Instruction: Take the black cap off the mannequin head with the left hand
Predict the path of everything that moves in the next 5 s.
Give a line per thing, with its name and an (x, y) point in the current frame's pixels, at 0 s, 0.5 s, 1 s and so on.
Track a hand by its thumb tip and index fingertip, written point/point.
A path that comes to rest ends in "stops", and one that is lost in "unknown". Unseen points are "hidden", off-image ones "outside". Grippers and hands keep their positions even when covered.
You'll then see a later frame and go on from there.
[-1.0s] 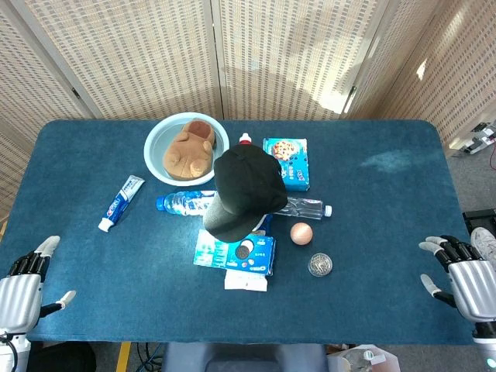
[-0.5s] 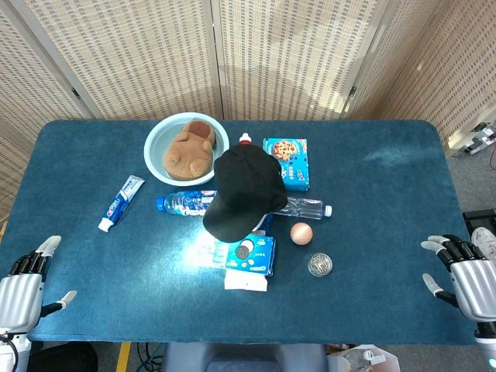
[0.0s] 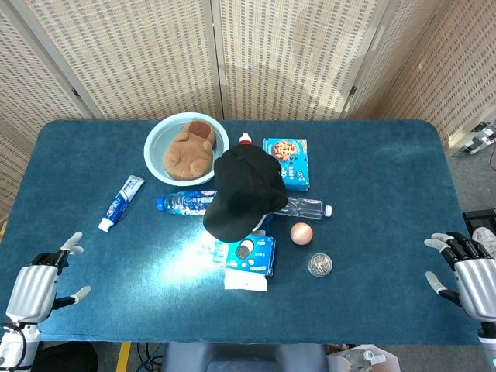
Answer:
black baseball cap: (245, 191) (245, 191) (245, 191) (245, 191) (245, 191) (245, 191) (247, 189) (246, 182) (241, 185) (242, 184) (255, 160)
left robot hand: (89, 288)/(81, 233) (139, 275)/(144, 226) (175, 264)/(183, 223) (193, 252)/(199, 214) (206, 244)/(209, 206) (213, 239)/(216, 200) (217, 235)/(221, 198) (217, 229)/(219, 198) (199, 219)/(203, 198) (199, 213)/(203, 193) (222, 178)/(219, 170)
right robot hand: (427, 273)/(425, 242) (428, 275)/(426, 244) (431, 277)/(429, 247) (432, 278)/(431, 247) (434, 279)/(433, 248) stops

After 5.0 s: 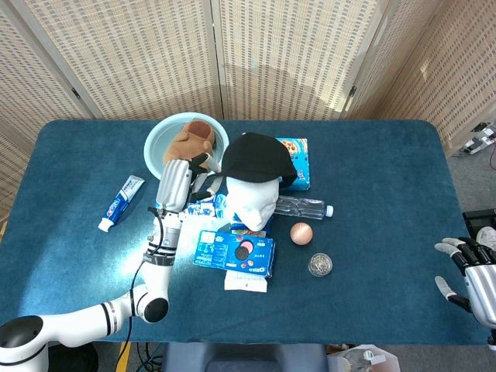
black baseball cap: (255, 160) (226, 155) (191, 146) (144, 163) (133, 179) (137, 187) (136, 198) (135, 214) (130, 221) (126, 223) (125, 223)
blue-labelled water bottle: (195, 207) (193, 215) (191, 220) stops
left robot hand: (222, 178)/(219, 170) (216, 148)/(213, 140) (179, 129)/(174, 119) (134, 149)/(129, 141) (123, 167)/(119, 160) (129, 199)/(126, 193) (123, 233)/(124, 224) (116, 255)/(124, 237) (106, 268)/(120, 237) (101, 267)/(113, 220) (87, 267)/(86, 213)

